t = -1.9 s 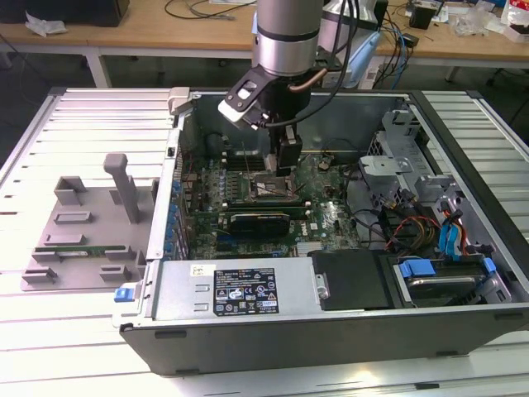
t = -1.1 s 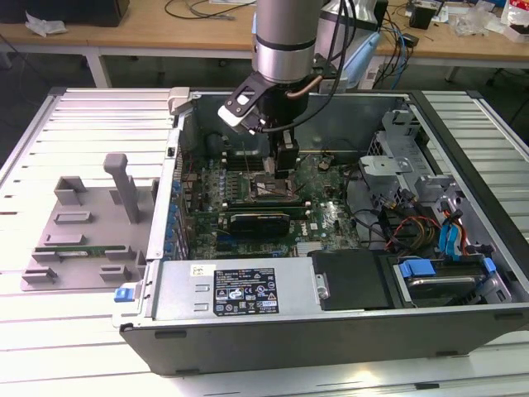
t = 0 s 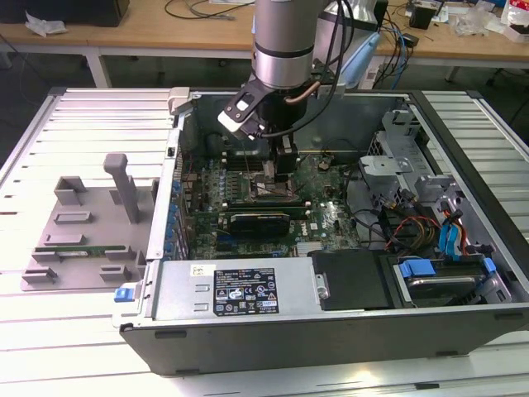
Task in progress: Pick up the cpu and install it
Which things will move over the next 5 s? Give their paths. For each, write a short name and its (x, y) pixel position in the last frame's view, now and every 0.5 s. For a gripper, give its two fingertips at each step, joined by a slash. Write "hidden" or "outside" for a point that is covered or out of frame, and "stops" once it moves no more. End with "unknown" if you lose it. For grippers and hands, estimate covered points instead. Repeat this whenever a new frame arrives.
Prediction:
square silver CPU: (276, 170) (277, 171) (277, 172) (276, 173) (276, 174) (275, 175) (274, 176) (273, 177) stops
gripper: (280, 181)/(275, 164) (281, 183)/(276, 165) (281, 184)/(277, 167) (280, 185)/(276, 167) (279, 186)/(275, 168) (277, 186)/(273, 168) (276, 187)/(272, 170) (275, 188)/(271, 171) (274, 190)/(270, 173) stops

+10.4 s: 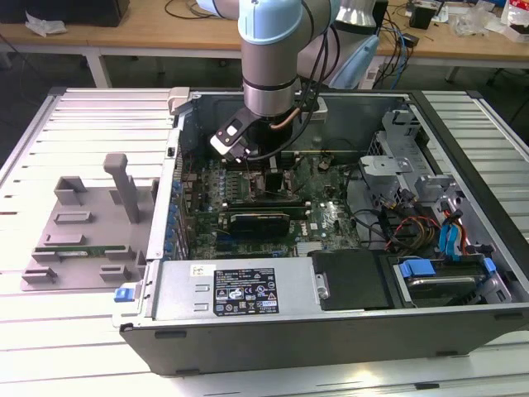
gripper: (271, 195)/(268, 179) (271, 196)/(269, 179) (272, 196)/(269, 179) (271, 196)/(269, 179) (272, 196)/(269, 177) (272, 195)/(269, 175) (272, 193)/(269, 173) (271, 188)/(270, 180) stops

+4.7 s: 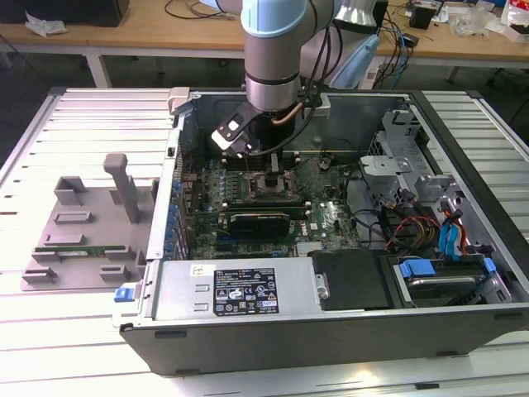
gripper: (271, 185)/(271, 185) (271, 186)/(271, 185) (271, 182)/(271, 182) (272, 172)/(272, 172) (272, 172)/(272, 172) (272, 172)/(272, 172) (273, 169)/(272, 169) (274, 158)/(274, 158) (277, 157)/(277, 156) (286, 156)/(286, 156) (293, 156)/(293, 156)

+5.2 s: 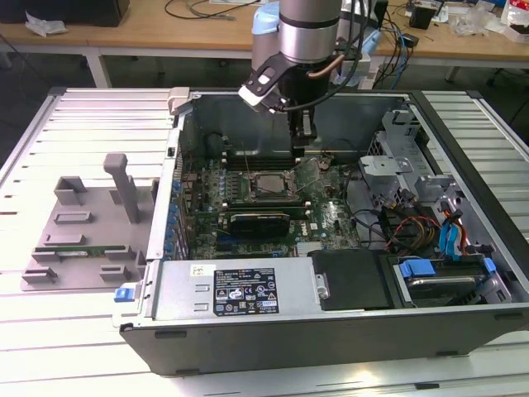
gripper: (297, 156)/(296, 156) (304, 156)/(304, 156) (304, 156)/(304, 156) (304, 156)/(304, 156) (306, 156)/(306, 156) (312, 157)/(312, 157) (320, 157)/(320, 157) (327, 161)/(327, 161) (330, 164)/(330, 164) (330, 168)/(329, 168) (327, 170)/(327, 170)

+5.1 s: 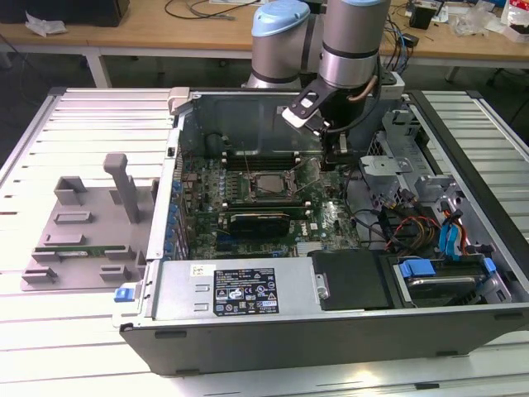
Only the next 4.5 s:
metal CPU socket retention frame: (305, 175) (302, 173) (298, 174) (291, 176) (285, 179) (278, 181) (271, 184) stops
gripper: (327, 170)/(327, 170) (321, 170)/(321, 169) (316, 169)/(316, 169) (304, 169)/(304, 169) (295, 169)/(295, 168) (292, 169)/(292, 169) (290, 169)/(290, 169) (286, 170)/(286, 170) stops

